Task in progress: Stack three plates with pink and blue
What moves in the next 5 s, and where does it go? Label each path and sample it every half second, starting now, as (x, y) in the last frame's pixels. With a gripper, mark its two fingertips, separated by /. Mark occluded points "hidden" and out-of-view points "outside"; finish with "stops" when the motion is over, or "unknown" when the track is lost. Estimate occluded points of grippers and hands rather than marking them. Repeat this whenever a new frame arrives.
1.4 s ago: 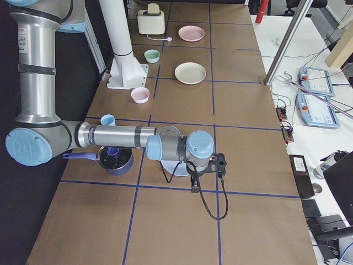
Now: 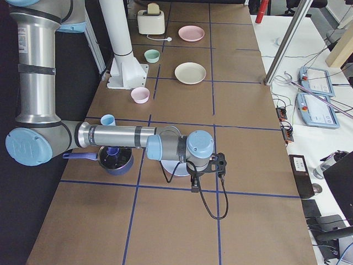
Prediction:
right gripper: (195, 193)/(195, 189) (195, 192)/(195, 188) (196, 192)/(196, 188) (196, 191)/(196, 187) (197, 189)/(197, 186) (198, 188)/(198, 184) (199, 187)/(199, 183) (199, 187)/(199, 183) (199, 186)/(199, 182) stops
left gripper: outside outside outside outside outside (197, 7)/(197, 5) (196, 14)/(195, 12) (193, 24)/(193, 21) (191, 29)/(191, 26) (190, 28)/(190, 26) (192, 24)/(192, 21)

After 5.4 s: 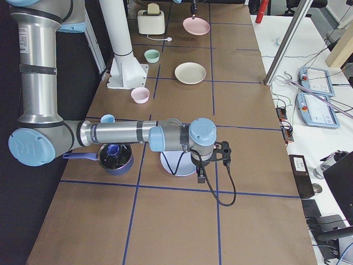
pink plate: (196, 26) (206, 28) (202, 42) (197, 57) (193, 67) (192, 69) (191, 71) stops
blue plate: (180, 160) (180, 160) (180, 160) (180, 160) (180, 160) (182, 159) (183, 158) (184, 157) (184, 157) (185, 153) (190, 140)
right gripper: (201, 183)/(201, 179) (203, 181)/(203, 177) (203, 181)/(203, 177) (203, 181)/(203, 177) (200, 181)/(200, 177) (191, 184)/(192, 179) (183, 186)/(184, 181) (177, 187)/(178, 182) (176, 185)/(177, 181) (177, 180)/(178, 176) (182, 165)/(183, 162)
left gripper: (194, 19)/(194, 17) (201, 21)/(201, 19) (197, 34)/(197, 32) (191, 49)/(191, 46) (188, 56)/(188, 53) (189, 52)/(189, 49) (190, 47)/(189, 45) (190, 44)/(190, 42) (191, 43)/(190, 41) (192, 41)/(191, 39) (194, 37)/(193, 34)

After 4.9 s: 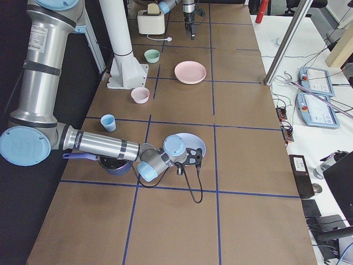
blue plate: (187, 149) (196, 120) (206, 90) (211, 67) (202, 67) (192, 67) (192, 69) stops
right gripper: (179, 174)/(180, 172) (188, 141)/(190, 138) (198, 107)/(199, 104) (203, 80)/(204, 78) (194, 78)/(195, 76) (186, 77)/(187, 75) (189, 81)/(190, 78) (193, 84)/(193, 82) (202, 99)/(202, 96) (210, 130)/(210, 126) (209, 167)/(208, 163)
left gripper: (193, 40)/(192, 37) (195, 31)/(195, 28) (197, 22)/(197, 19) (199, 15)/(199, 12) (199, 15)/(199, 12) (200, 14)/(200, 12) (200, 12)/(200, 10) (201, 10)/(201, 8) outside outside outside

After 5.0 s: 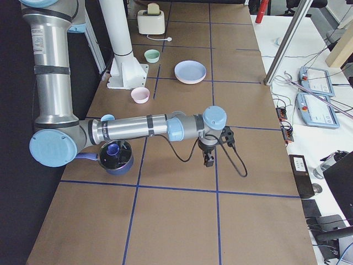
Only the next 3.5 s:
right gripper: (209, 167)/(208, 163) (204, 183)/(204, 179) (200, 194)/(200, 190) stops

